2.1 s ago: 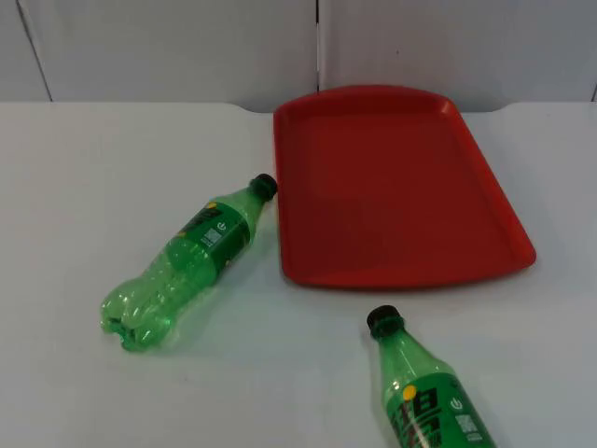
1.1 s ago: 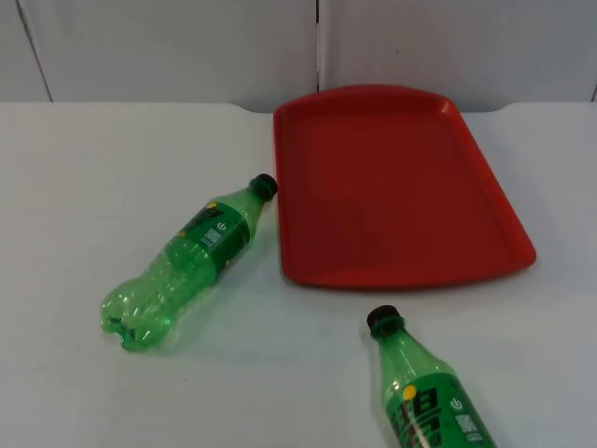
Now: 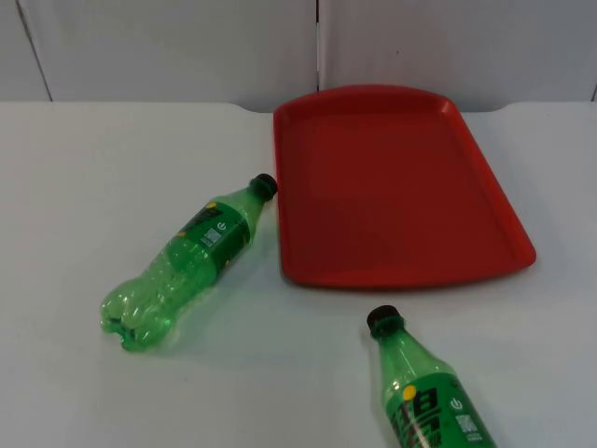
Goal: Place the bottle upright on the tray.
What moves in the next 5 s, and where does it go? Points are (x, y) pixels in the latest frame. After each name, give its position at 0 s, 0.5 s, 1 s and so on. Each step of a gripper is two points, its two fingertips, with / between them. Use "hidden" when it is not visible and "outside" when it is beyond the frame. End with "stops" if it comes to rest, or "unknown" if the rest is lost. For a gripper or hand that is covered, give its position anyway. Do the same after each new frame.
left gripper: outside outside (0, 147)/(27, 178) (4, 147)/(58, 179) (11, 147)/(110, 180) (65, 147)/(163, 173) (119, 162)/(207, 189) (161, 186)/(244, 219) (168, 209)/(249, 242) (174, 234)/(251, 268) (185, 249)/(239, 277)

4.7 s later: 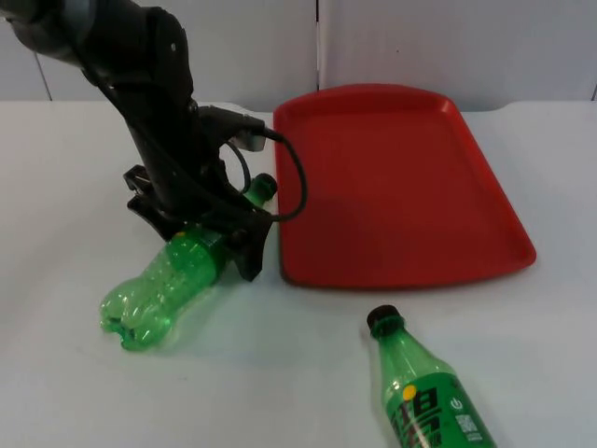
green plastic soda bottle: (186, 265) (183, 264) (176, 235) hidden hidden hidden hidden (290, 6) (313, 24) (337, 42) (360, 61)
left gripper: (175, 245)/(251, 280) (191, 252)/(230, 274) (186, 221)/(228, 242) outside outside outside outside outside outside outside (390, 27)/(403, 45)

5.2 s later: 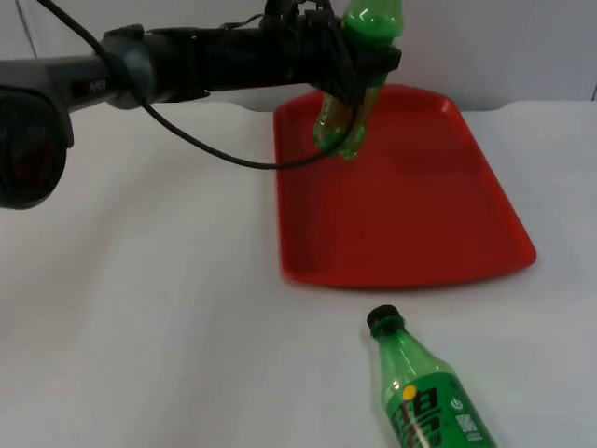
green plastic soda bottle: (359, 71) (359, 86) (362, 89) (350, 86) (347, 89) stops
left gripper: (387, 39)/(401, 58) (387, 58)/(400, 77) (390, 61)/(403, 80) (370, 58)/(384, 78) (358, 44)/(385, 83) (331, 49)/(358, 89) (300, 64)/(322, 104) (271, 56)/(291, 94) outside outside outside

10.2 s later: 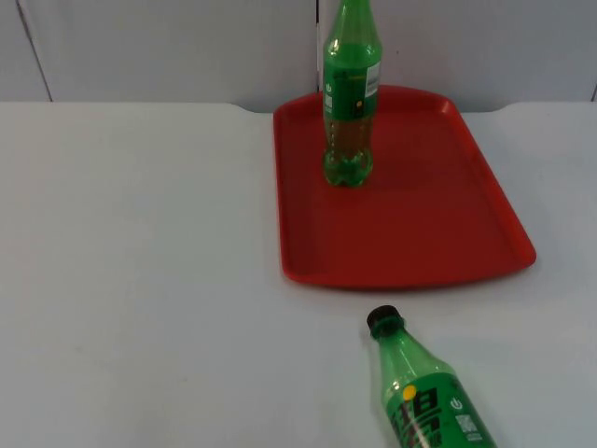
right gripper: outside outside outside outside outside outside outside outside (539, 365)/(590, 346) (453, 394)/(555, 370) (391, 426)/(522, 399)

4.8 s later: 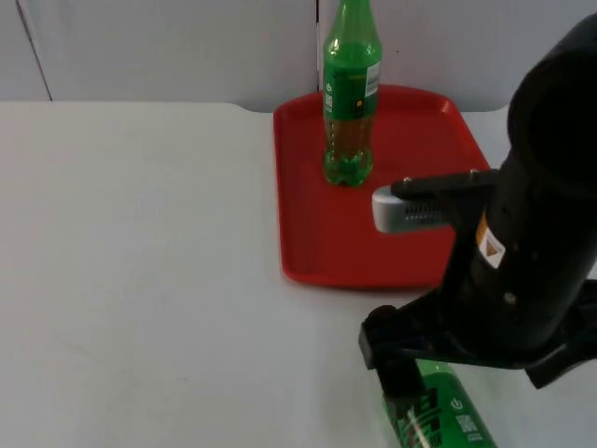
green plastic soda bottle: (441, 422) (441, 422) (441, 422) (442, 390) (460, 233) (535, 9) hidden hidden hidden (401, 19) (376, 42)
right gripper: (401, 411)/(534, 385) (376, 446)/(503, 420) (376, 446)/(480, 429) (397, 405)/(463, 385) (394, 290)/(464, 272) outside outside outside outside outside (328, 0)/(326, 0)

